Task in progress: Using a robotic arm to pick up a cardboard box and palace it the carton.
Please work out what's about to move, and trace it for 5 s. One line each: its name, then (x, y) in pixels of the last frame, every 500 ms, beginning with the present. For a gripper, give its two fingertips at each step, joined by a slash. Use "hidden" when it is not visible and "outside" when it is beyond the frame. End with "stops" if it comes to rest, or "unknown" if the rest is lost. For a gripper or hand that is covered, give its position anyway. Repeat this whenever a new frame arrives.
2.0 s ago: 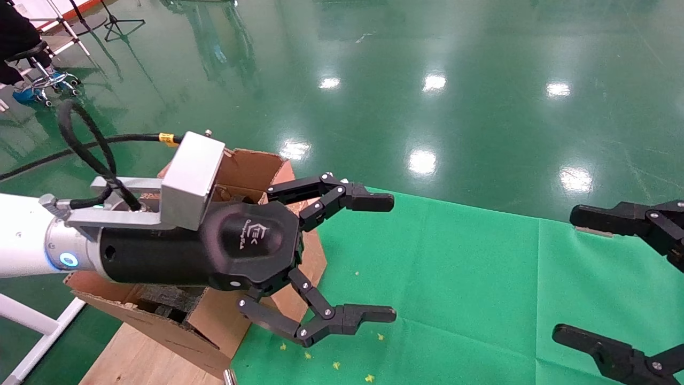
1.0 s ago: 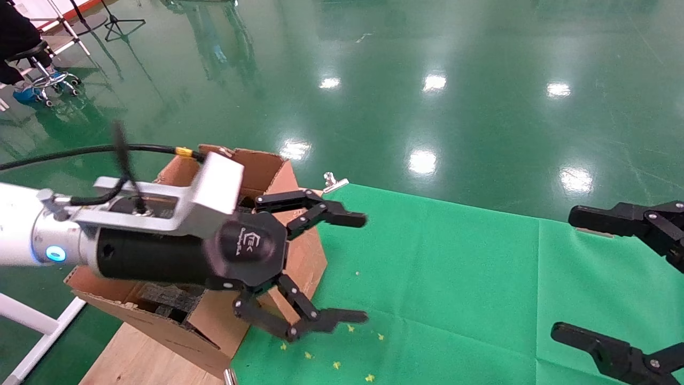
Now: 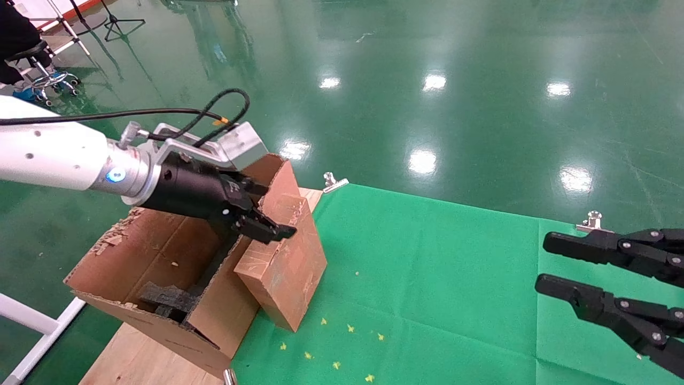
small brown cardboard box: (282, 262) (282, 262) (282, 262) (282, 262) (281, 246) (278, 205) (248, 186) (176, 199) (156, 223) (164, 241) (167, 252)
robot's left gripper: (300, 230)/(283, 193) (301, 225)/(276, 199) (303, 242)/(277, 218) (304, 242)/(278, 219) (302, 241)/(280, 221) (299, 218)/(287, 208) (241, 124)/(233, 117) (178, 161)/(171, 156) (157, 195)/(150, 191) (166, 220)/(159, 217) (174, 238)/(168, 235)
robot's right gripper: (649, 324)/(655, 271) (645, 302)/(646, 288) (645, 297)/(646, 291) (645, 299)/(646, 289) (647, 317)/(652, 275) (662, 349)/(672, 257) (676, 368)/outside stops

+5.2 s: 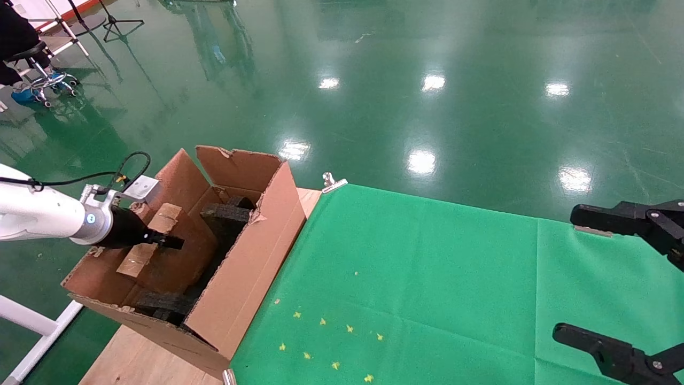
small brown cardboard box: (168, 256) (171, 256) (203, 274) stops
robot's left gripper: (174, 239)/(168, 236) (175, 241)/(165, 236) (181, 207)/(159, 199) (168, 146)/(136, 142) (204, 143)/(174, 134) (265, 150)/(241, 131) (323, 179)/(305, 144) (374, 248)/(366, 181) (392, 324)/(395, 221) (390, 311)/(391, 215) (390, 306)/(390, 212)

